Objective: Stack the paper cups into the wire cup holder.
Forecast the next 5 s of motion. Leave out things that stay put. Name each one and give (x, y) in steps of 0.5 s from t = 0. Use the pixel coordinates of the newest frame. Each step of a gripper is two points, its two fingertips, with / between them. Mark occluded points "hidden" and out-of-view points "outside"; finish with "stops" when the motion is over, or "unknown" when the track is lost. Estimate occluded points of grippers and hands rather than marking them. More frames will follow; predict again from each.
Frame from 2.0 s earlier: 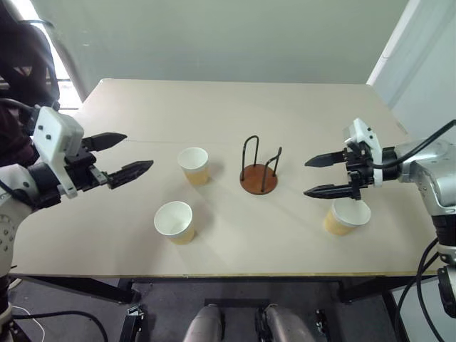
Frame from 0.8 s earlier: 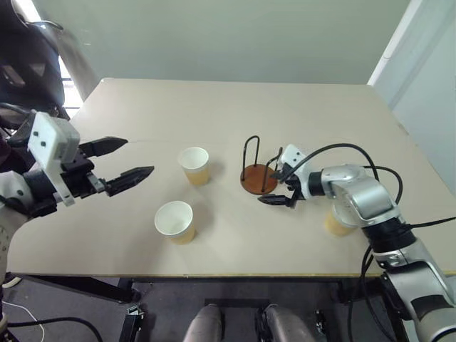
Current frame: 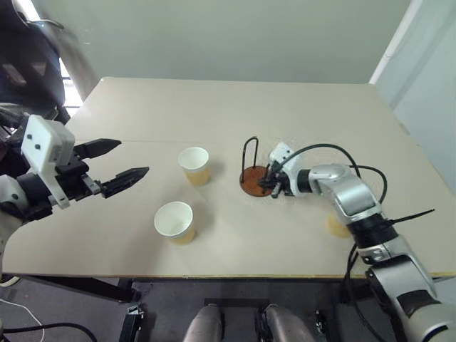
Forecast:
wire cup holder with wooden base: (259, 170) (247, 223) stops
yellow and white paper cup: (346, 216) (346, 216) (346, 216) hidden (350, 218) (350, 218) (350, 218) (334, 212) (295, 199) (262, 189) (260, 192)
left gripper: (122, 142)/(150, 168) (125, 145)/(152, 170) (127, 143)/(153, 169) (129, 140)/(154, 166) (152, 139)/(172, 166) (169, 146)/(183, 178) (185, 170)/(193, 207) (188, 186)/(193, 226) (181, 191)/(187, 230) (176, 197)/(182, 236) (173, 196)/(179, 238)
right gripper: (260, 181)/(258, 185) (254, 232)/(252, 237) (257, 228)/(257, 240) (288, 223)/(299, 258) (345, 214)/(358, 251) (351, 215)/(364, 251) (343, 217)/(351, 244) (333, 215)/(334, 232) (303, 200)/(298, 219) (276, 188)/(266, 209) (273, 192)/(265, 212)

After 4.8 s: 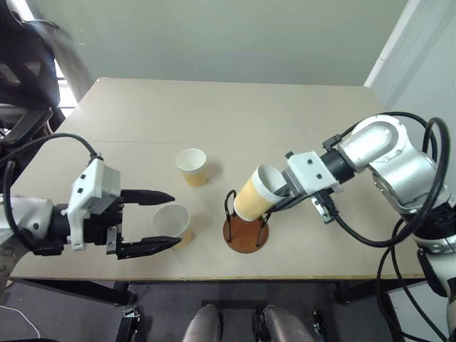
wire cup holder with wooden base: (247, 223) (251, 222) (253, 222) (254, 222) (254, 223) (256, 223) (256, 224) (259, 224) (264, 224) (268, 224) (269, 223)
yellow and white paper cup: (260, 192) (260, 191) (258, 201) (257, 217) (258, 218) (260, 219) (261, 219) (264, 219) (270, 219) stops
yellow and white paper cup: (174, 225) (172, 225) (171, 225) (172, 225) (172, 226) (174, 225) (181, 210) (201, 184) (243, 173) (275, 173) (281, 184)
yellow and white paper cup: (192, 167) (191, 168) (190, 168) (190, 168) (190, 168) (192, 168) (194, 168) (196, 168) (202, 167) stops
left gripper: (175, 199)/(182, 239) (169, 192)/(175, 236) (164, 188)/(170, 234) (164, 201)/(170, 245) (172, 215)/(177, 255) (181, 219)/(184, 238) (185, 211)/(188, 217) (200, 185)/(203, 192) (240, 174)/(243, 182) (271, 175)/(273, 183) (277, 187)/(278, 195)
right gripper: (274, 192)/(265, 212) (272, 192)/(266, 211) (265, 195)/(267, 214) (274, 184)/(286, 208) (309, 170)/(319, 196) (323, 179)/(330, 203) (330, 173)/(336, 208) (344, 166)/(348, 209) (350, 167)/(349, 210) (357, 168)/(353, 212) (363, 170)/(357, 216)

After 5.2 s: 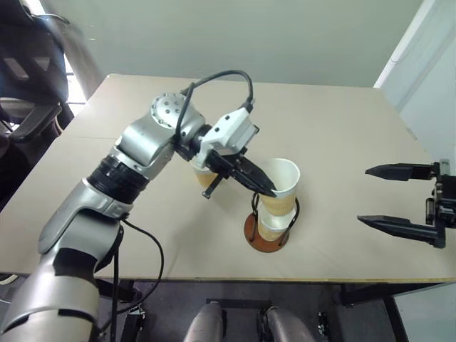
yellow and white paper cup: (279, 186) (279, 196) (276, 199) (275, 213) stops
yellow and white paper cup: (205, 167) (205, 167) (205, 167) (205, 167) (205, 167) (205, 167) (201, 161) (233, 114) (265, 181) (270, 182) (269, 186)
left gripper: (275, 189)/(276, 197) (276, 199)/(278, 206) (273, 201)/(274, 208) (294, 172)/(274, 209) (199, 147)/(199, 177) (207, 152)/(208, 180) (200, 159)/(207, 171) (219, 109)/(237, 131) (256, 177)/(264, 199) (262, 180)/(268, 200) (262, 184)/(267, 203)
right gripper: (365, 172)/(357, 217) (367, 175)/(358, 220) (370, 175)/(361, 219) (368, 172)/(358, 217) (366, 167)/(358, 211) (366, 165)/(358, 209) (366, 166)/(360, 209) (370, 162)/(363, 206) (368, 167)/(361, 212) (369, 169)/(360, 213) (375, 169)/(365, 214)

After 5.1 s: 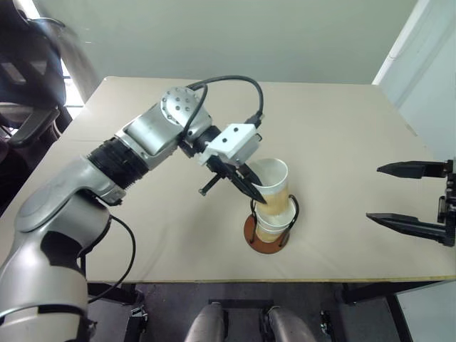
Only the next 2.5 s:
wire cup holder with wooden base: (269, 223) (269, 223) (267, 224) (265, 225) (260, 222) (258, 220)
yellow and white paper cup: (274, 219) (274, 219) (272, 220) (269, 221) (262, 218) (260, 216)
yellow and white paper cup: (275, 214) (275, 214) (273, 215) (271, 216) (263, 213) (261, 211)
yellow and white paper cup: (269, 187) (271, 190) (271, 198) (271, 208) (264, 207) (261, 205)
left gripper: (262, 185)/(267, 204) (266, 189)/(270, 207) (224, 167)/(230, 191) (173, 141)/(181, 171) (109, 165)/(132, 189) (95, 163)/(123, 183)
right gripper: (376, 170)/(366, 214) (375, 171)/(365, 217) (366, 169)/(358, 211) (354, 167)/(349, 204) (334, 160)/(333, 192) (329, 162)/(331, 193)

